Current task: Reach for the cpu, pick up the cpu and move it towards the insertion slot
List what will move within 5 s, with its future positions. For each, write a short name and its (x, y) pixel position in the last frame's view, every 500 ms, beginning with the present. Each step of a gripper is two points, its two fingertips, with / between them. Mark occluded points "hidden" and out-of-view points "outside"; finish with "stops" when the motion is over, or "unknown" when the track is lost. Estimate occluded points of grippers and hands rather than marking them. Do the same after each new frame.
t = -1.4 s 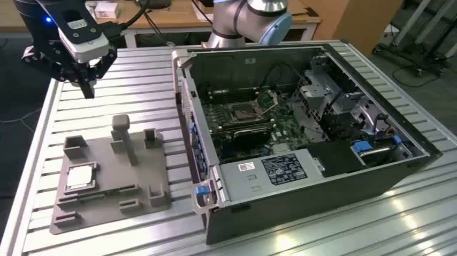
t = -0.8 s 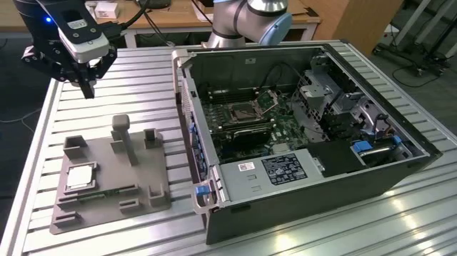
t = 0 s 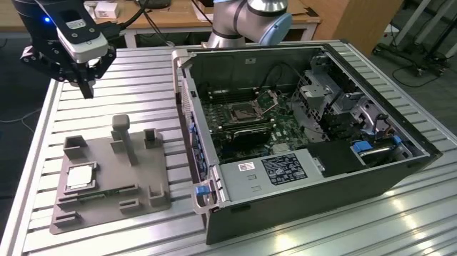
gripper: (91, 93)/(91, 93) (86, 94)/(86, 94) (84, 95)/(84, 95) (84, 96)/(84, 96) (84, 97)/(84, 97) (83, 98)/(83, 98) (82, 98)/(82, 98) (82, 98)/(82, 98) (85, 98)/(79, 99) (87, 99)/(78, 100) (90, 101)/(76, 102)

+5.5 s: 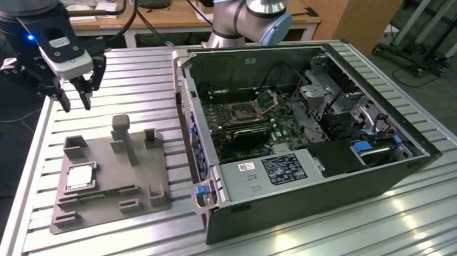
gripper: (89, 104)/(70, 106) (84, 109)/(64, 111) (84, 114)/(60, 117) (88, 117)/(56, 121) (88, 124)/(57, 128) (90, 128)/(54, 133) (88, 132)/(52, 137) (86, 137)/(50, 142) (86, 141)/(51, 146) (87, 145)/(53, 150) (89, 148)/(51, 154)

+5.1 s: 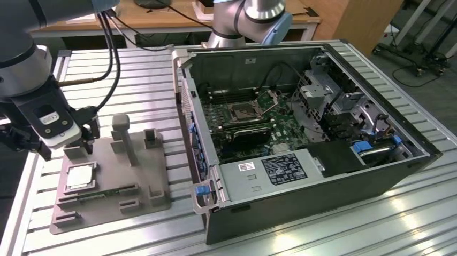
gripper: (89, 149)/(51, 155) (89, 152)/(51, 158) (89, 155)/(52, 161) (90, 157)/(54, 163) (90, 158)/(54, 164) (91, 158)/(54, 164) (91, 159)/(54, 165) (92, 162)/(56, 168) (93, 164)/(57, 171) (94, 167)/(59, 173) (95, 169)/(61, 175)

